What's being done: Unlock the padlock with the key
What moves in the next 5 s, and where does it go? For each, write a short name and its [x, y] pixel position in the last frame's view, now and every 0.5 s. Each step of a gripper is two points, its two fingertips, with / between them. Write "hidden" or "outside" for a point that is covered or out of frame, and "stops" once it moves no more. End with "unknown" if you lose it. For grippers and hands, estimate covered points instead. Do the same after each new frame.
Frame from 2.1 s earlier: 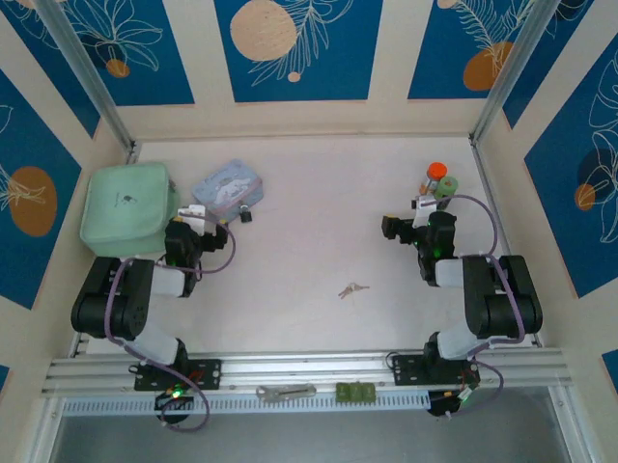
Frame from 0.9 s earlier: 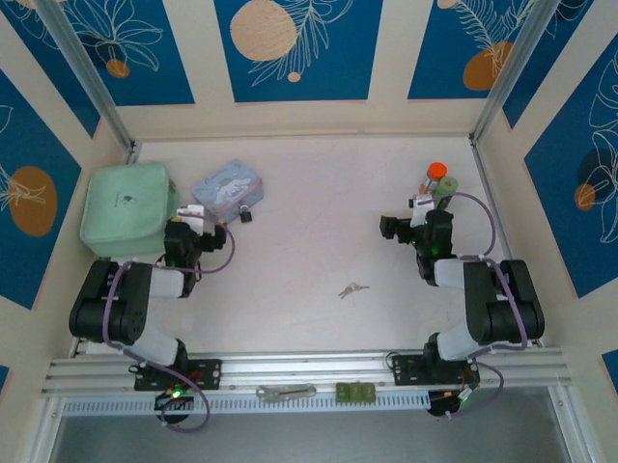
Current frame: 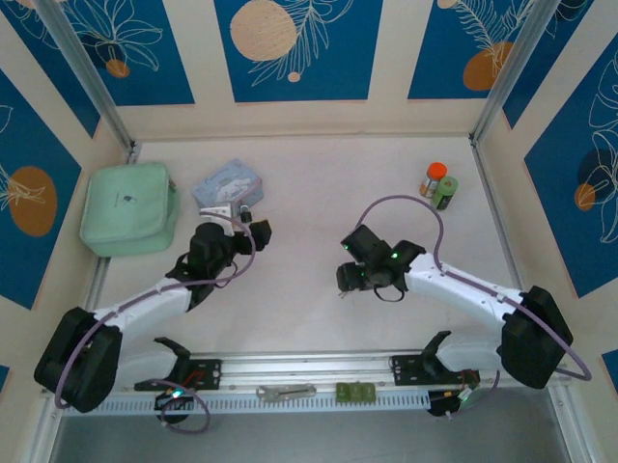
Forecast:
silver keys on ring: [352, 289] hidden [351, 289] [348, 287] [348, 287] [348, 287] [350, 287] [343, 270] [328, 245] [323, 239] [319, 233]
robot's left gripper: [234, 222]/[264, 221] [234, 219]/[262, 213] [231, 218]/[260, 212] [225, 217]/[254, 211] [225, 218]/[254, 213] [226, 219]/[256, 214] [227, 219]/[256, 213] [247, 216]/[270, 213] [293, 211]/[305, 215] [310, 211]/[318, 217] [319, 214]/[319, 214]
robot's right gripper: [347, 279]/[367, 276] [341, 296]/[364, 299] [339, 286]/[363, 291] [330, 268]/[353, 269] [342, 274]/[364, 274] [349, 282]/[361, 283] [353, 279]/[353, 279] [341, 259]/[341, 259] [324, 234]/[324, 234] [320, 230]/[320, 230] [320, 228]/[320, 228]

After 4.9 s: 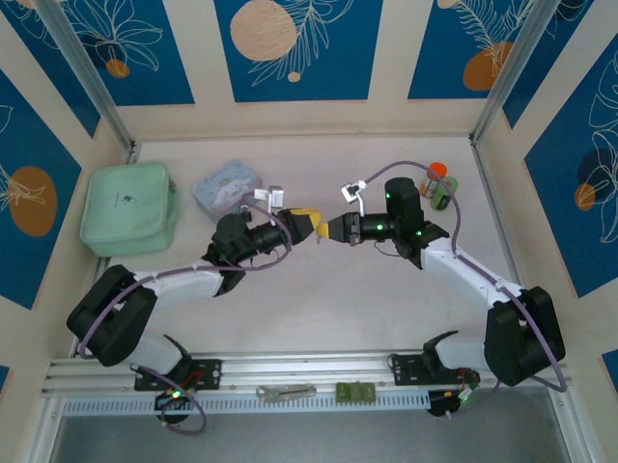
robot's left gripper: [318, 214]/[320, 216] [318, 211]/[318, 211] [318, 206]/[318, 206] [316, 202]/[316, 202] [314, 202]/[315, 202] [273, 198]/[294, 199] [239, 228]/[267, 225] [234, 220]/[254, 216] [235, 220]/[253, 216] [238, 215]/[247, 212] [248, 210]/[251, 209]
robot's right gripper: [320, 229]/[320, 229] [323, 219]/[327, 217] [320, 218]/[322, 217] [315, 218]/[316, 217] [315, 216]/[315, 216] [323, 225]/[323, 225] stops

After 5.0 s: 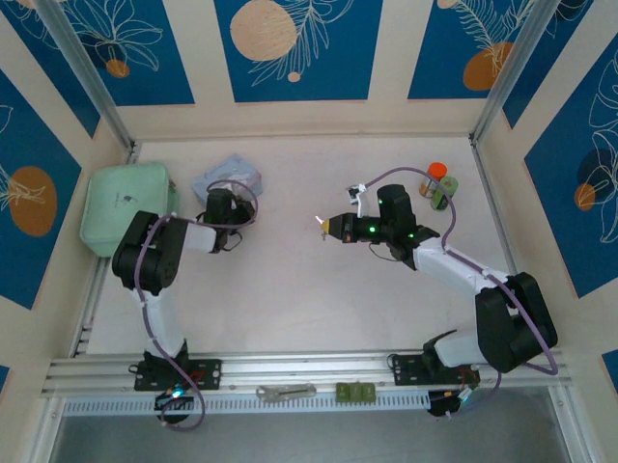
silver keys on ring: [322, 228] [323, 231] [320, 233] [318, 236] [316, 239] [308, 248] [304, 240] [303, 235] [305, 237] stops
small black padlock: hidden hidden hidden hidden [272, 227] [283, 221] [288, 222] [290, 222] [292, 223] stops
light blue tin box: [228, 185] [239, 201] [245, 201] [250, 202] [255, 203] [272, 200] [281, 199] [286, 201] [288, 202] stops
robot's left gripper: [248, 210]/[251, 209] [258, 231]/[260, 230] [257, 230]/[267, 226] [261, 227]/[263, 226] [275, 231]/[276, 230] [285, 223]/[285, 222] [290, 223]/[290, 222] [293, 225]/[293, 224] [295, 227]/[295, 226] stops
robot's right gripper: [325, 225]/[325, 225] [325, 229]/[325, 229] [324, 229]/[324, 229] [324, 228]/[324, 228] [318, 237]/[318, 237] [310, 249]/[310, 249] [309, 235]/[309, 235] [307, 232]/[307, 232] [306, 233]/[306, 233] [310, 239]/[310, 240] [309, 239]/[309, 239]

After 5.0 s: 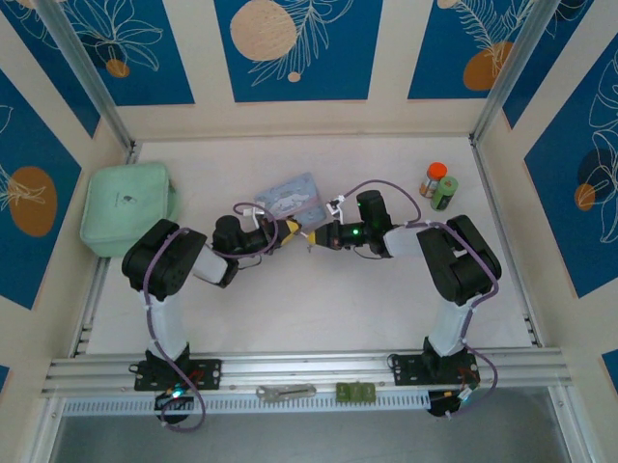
silver keys on ring: [308, 240] [307, 238] [306, 236] [305, 232] [306, 230] [307, 229] [309, 226] [312, 222] [309, 223] [314, 225] [322, 227]
robot's left gripper: [296, 228]/[297, 228] [297, 228]/[297, 227] [297, 227]/[297, 226] [296, 223]/[296, 222] [297, 220]/[297, 220] [297, 219]/[297, 218] [299, 218]/[299, 217] [301, 217]/[302, 216] [303, 227]/[303, 226] [299, 233]/[300, 232] [295, 226]/[295, 225]
robot's right gripper: [309, 239]/[309, 239] [309, 237]/[309, 237] [307, 235]/[307, 235] [307, 230]/[307, 230] [307, 228]/[307, 228] [308, 227]/[308, 227] [309, 223]/[309, 223] [313, 219]/[313, 219] [307, 217]/[307, 217] [315, 219]/[315, 219] [323, 222]/[323, 222]

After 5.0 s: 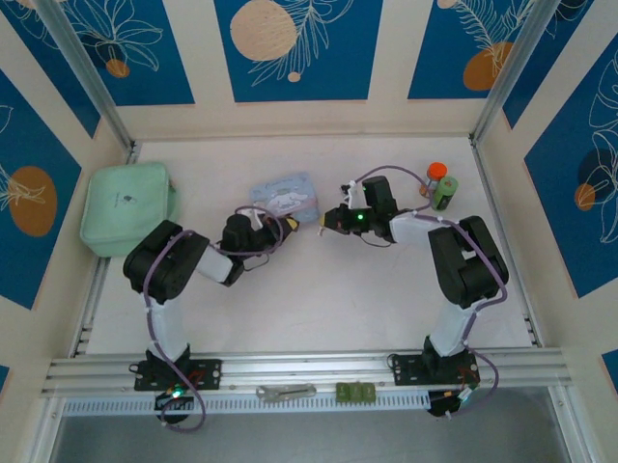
silver keys on ring: [322, 227] [334, 236] [327, 238] [320, 232] [320, 232] [321, 232] [323, 234] [324, 236] [328, 234] [336, 241] [337, 242]
small black padlock: [294, 223] [308, 229] [305, 231] hidden hidden hidden hidden hidden hidden hidden hidden
light blue tin box: [285, 201] [300, 205] stops
robot's left gripper: [294, 226]/[295, 225] [306, 232]/[309, 229] [294, 243]/[300, 236] [309, 236]/[314, 230] [316, 231]/[319, 227] [317, 231]/[319, 229] [318, 232]/[319, 229] [319, 230]/[319, 230] [324, 228]/[324, 228] [334, 234]/[334, 234] [333, 233]/[333, 233]
robot's right gripper: [323, 222]/[323, 222] [334, 233]/[334, 234] [327, 235]/[327, 235] [323, 226]/[323, 226] [324, 227]/[324, 227] [325, 228]/[325, 229] [326, 229]/[326, 229] [326, 227]/[330, 230] [346, 225]/[354, 228] [336, 234]/[340, 234] [334, 237]/[336, 236]

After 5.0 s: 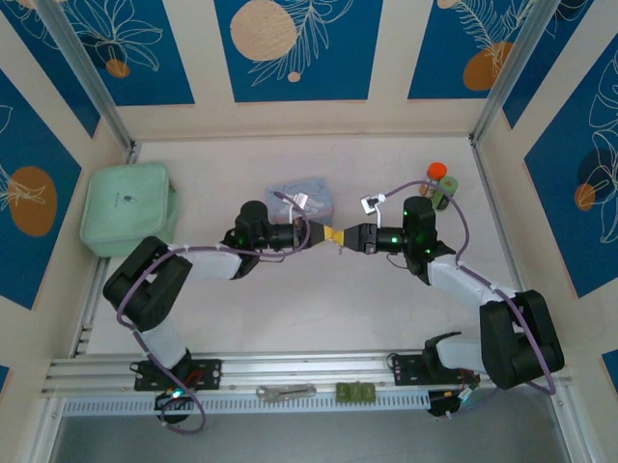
silver keys on ring: [337, 242] [336, 245] [334, 245] [334, 245] [335, 243] [343, 240] [348, 240] [352, 240] [353, 245] [345, 253] [338, 244]
small black padlock: hidden hidden hidden hidden hidden [305, 232] [305, 232] hidden hidden [323, 228] [322, 230]
light blue tin box: [300, 205] [300, 205] [300, 205] [300, 205] [300, 205] [300, 205] [300, 205] [300, 202] [302, 204] [313, 204] [314, 203]
robot's left gripper: [333, 233]/[333, 233] [333, 233]/[333, 233] [333, 232]/[333, 232] [332, 231]/[332, 231] [307, 224]/[314, 219] [292, 244]/[303, 242] [297, 237]/[308, 235] [304, 230]/[310, 229] [313, 232]/[315, 232] [325, 229]/[326, 228] [323, 228]/[323, 227]
robot's right gripper: [334, 237]/[336, 236] [335, 240]/[337, 239] [336, 242]/[338, 242] [336, 241]/[336, 241] [339, 238]/[339, 238] [347, 237]/[347, 237] [353, 238]/[353, 238] [358, 236]/[358, 236] [359, 242]/[359, 242] [349, 250]/[349, 250] [342, 242]/[342, 242]

